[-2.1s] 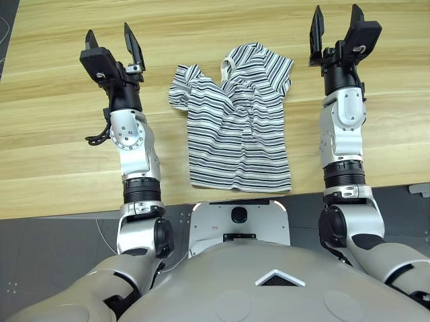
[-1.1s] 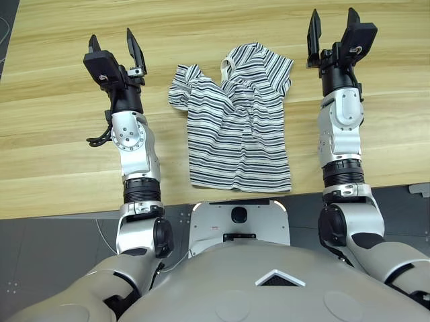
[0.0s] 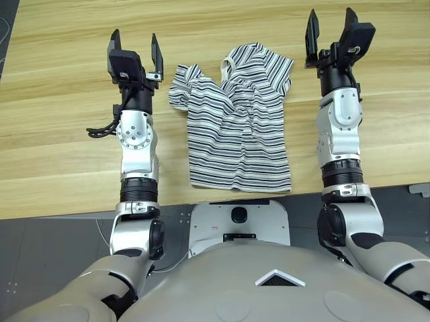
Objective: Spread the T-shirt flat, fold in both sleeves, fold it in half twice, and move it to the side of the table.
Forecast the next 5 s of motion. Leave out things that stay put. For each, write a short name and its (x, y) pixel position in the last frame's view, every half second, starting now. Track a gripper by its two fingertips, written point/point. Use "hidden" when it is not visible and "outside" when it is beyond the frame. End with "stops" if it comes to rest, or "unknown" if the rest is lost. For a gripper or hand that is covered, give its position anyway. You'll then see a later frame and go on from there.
striped T-shirt: (236, 122) (236, 123) (233, 134) (231, 144) (231, 144) (231, 143) (230, 141) (232, 135) (232, 134) (231, 133) (234, 138)
left gripper: (117, 30)/(154, 34) (178, 75)/(190, 91) (214, 118)/(210, 141) (214, 97)/(217, 127) (157, 52)/(178, 84) (133, 74)/(157, 100) (131, 89)/(150, 115) (130, 91)/(148, 115) (158, 107)/(172, 132) (186, 124)/(196, 149) (206, 144)/(211, 170)
right gripper: (313, 9)/(348, 7) (311, 4)/(348, 3) (303, 6)/(341, 1) (282, 23)/(313, 3) (265, 61)/(286, 36) (260, 88)/(274, 62) (269, 87)/(284, 57) (307, 78)/(331, 46) (292, 67)/(311, 29) (278, 57)/(290, 13) (250, 66)/(257, 25)

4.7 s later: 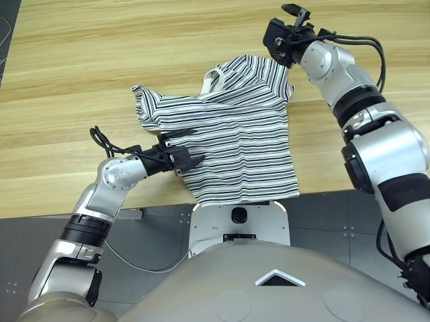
striped T-shirt: (231, 133) (236, 142) (235, 146) (240, 144) (246, 142) (250, 141) (250, 141) (250, 141) (250, 141) (253, 141) (255, 142)
left gripper: (197, 131)/(205, 156) (212, 153)/(215, 178) (212, 188)/(210, 214) (192, 153)/(197, 177) (172, 117)/(185, 141) (150, 83)/(170, 105) (130, 65)/(153, 85) (152, 84)/(169, 107) (159, 95)/(174, 117) (187, 112)/(196, 128) (214, 129)/(219, 138)
right gripper: (272, 52)/(282, 7) (235, 75)/(241, 38) (236, 93)/(241, 72) (249, 89)/(253, 72) (261, 86)/(265, 72) (271, 83)/(275, 73) stops

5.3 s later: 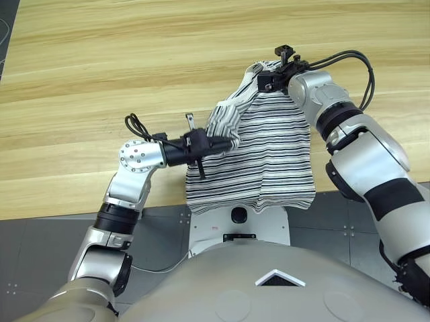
left gripper: (230, 140)/(232, 144) (239, 151)/(239, 158) (220, 103)/(232, 118) (212, 92)/(227, 105) (211, 105)/(223, 112) (216, 114)/(221, 116) (217, 112)/(221, 115) (218, 111)/(224, 115) (216, 112)/(224, 118) (214, 114)/(225, 121) (217, 113)/(221, 116)

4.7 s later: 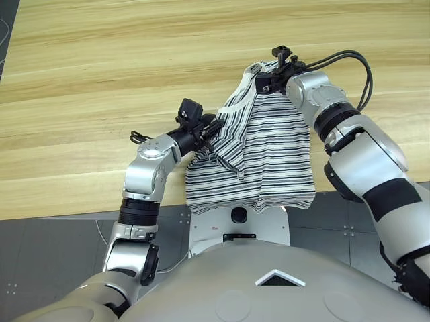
striped T-shirt: (257, 144) (256, 141) (252, 136) (248, 131) stops
left gripper: (216, 115)/(225, 121) (213, 102)/(216, 105) (209, 74)/(212, 76) (209, 44)/(213, 46) (187, 68)/(191, 84) (181, 81)/(183, 101) (178, 86)/(182, 101) (174, 88)/(182, 96) (171, 90)/(182, 91) (168, 92)/(178, 90) (167, 94)/(172, 93)
right gripper: (266, 83)/(270, 74) (266, 83)/(270, 74) (268, 83)/(272, 73) (271, 82)/(276, 71) (280, 78)/(291, 45) (301, 78)/(317, 45) (308, 74)/(329, 46) (304, 66)/(330, 41) (300, 57)/(331, 36) (297, 53)/(330, 34) (292, 52)/(326, 32)

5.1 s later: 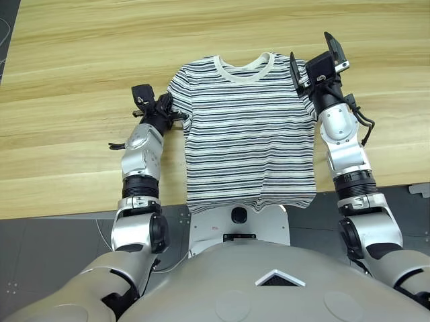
left gripper: (167, 94)/(171, 93) (171, 93)/(174, 93) (185, 89)/(189, 89) (201, 86)/(205, 87) (214, 88)/(221, 90) (210, 60)/(224, 63) (188, 31)/(204, 32) (180, 31)/(197, 31) (175, 30)/(191, 29) stops
right gripper: (292, 52)/(325, 32) (292, 55)/(325, 35) (290, 56)/(323, 36) (286, 56)/(319, 36) (287, 57)/(320, 39) (300, 65)/(329, 54) (315, 77)/(338, 75) (318, 79)/(335, 78) (323, 81)/(331, 80) (311, 80)/(316, 79) (287, 78)/(293, 77)

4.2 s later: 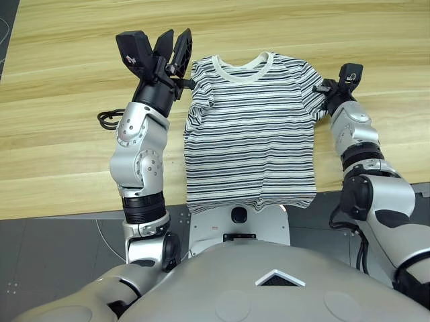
left gripper: (173, 30)/(189, 28) (172, 30)/(189, 28) (172, 30)/(188, 28) (171, 42)/(187, 41) (169, 103)/(180, 106) (166, 163)/(174, 170) (167, 211)/(171, 222) (180, 209)/(186, 219) (191, 209)/(198, 218) (196, 209)/(206, 217) (198, 209)/(210, 214)
right gripper: (325, 82)/(330, 81) (301, 79)/(307, 78) (277, 77)/(283, 75) (263, 83)/(269, 81) (288, 125)/(292, 121) (313, 166)/(315, 162) (332, 202)/(333, 196) (328, 215)/(330, 206) (324, 221)/(326, 212) (320, 221)/(322, 211) (318, 221)/(320, 211)

